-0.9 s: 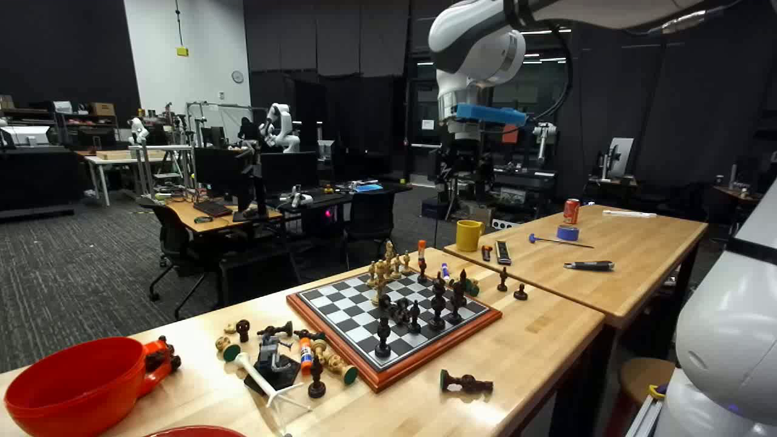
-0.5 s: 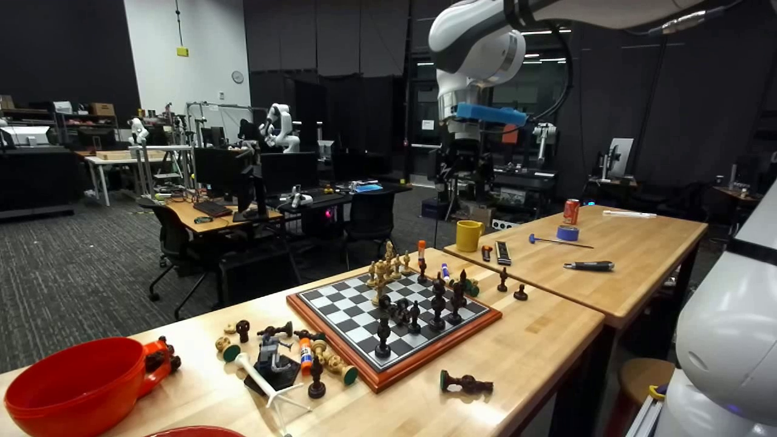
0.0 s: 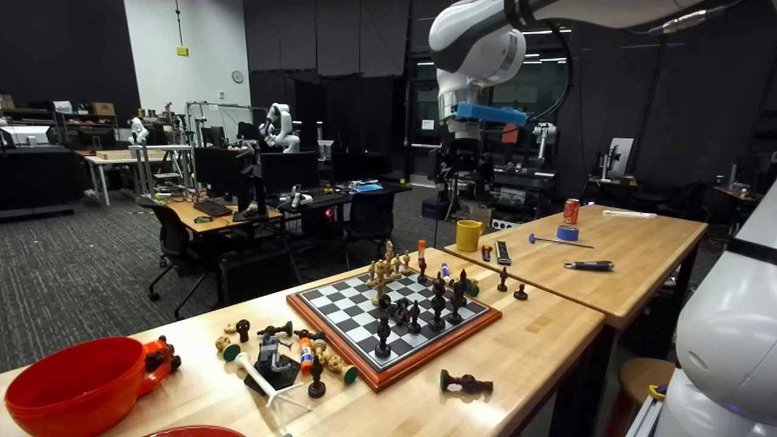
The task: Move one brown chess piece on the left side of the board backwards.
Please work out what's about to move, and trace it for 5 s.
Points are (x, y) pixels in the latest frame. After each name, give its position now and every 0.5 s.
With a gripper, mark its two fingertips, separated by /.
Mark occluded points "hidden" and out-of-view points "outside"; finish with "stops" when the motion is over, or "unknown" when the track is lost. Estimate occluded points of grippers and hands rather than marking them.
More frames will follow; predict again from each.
tall light brown chess piece: (380, 284) (380, 284) (380, 284) (380, 284) (380, 284) (380, 284) (380, 284) (380, 284) (381, 284) (372, 276) (361, 263)
gripper: (479, 204)/(445, 205) (472, 212)/(439, 214) (445, 225)/(412, 229) (417, 238)/(384, 243) (411, 252)/(378, 257) (407, 255)/(375, 260) (404, 259)/(372, 265) (398, 268)/(374, 274) (390, 275)/(380, 277) (385, 271)/(375, 275) (370, 254)/(360, 257)

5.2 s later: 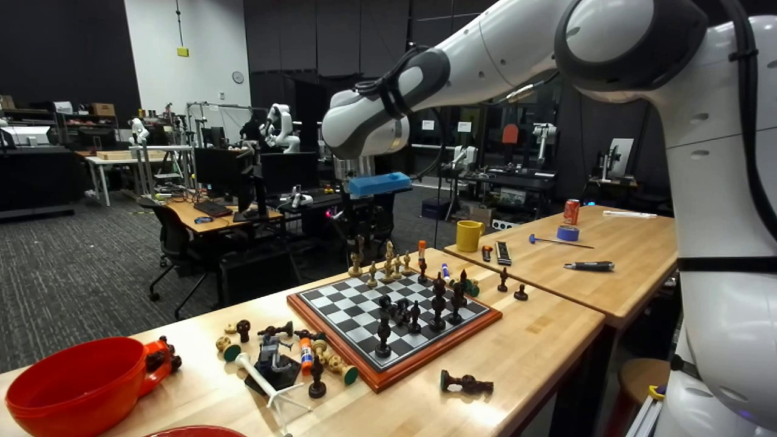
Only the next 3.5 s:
gripper: (367, 250)/(357, 253) (363, 248)/(353, 251) (362, 250)/(352, 253) (365, 254)/(355, 257) (363, 255)/(353, 258) (363, 257)/(353, 259) (366, 256)/(349, 260) (382, 219)/(351, 225)

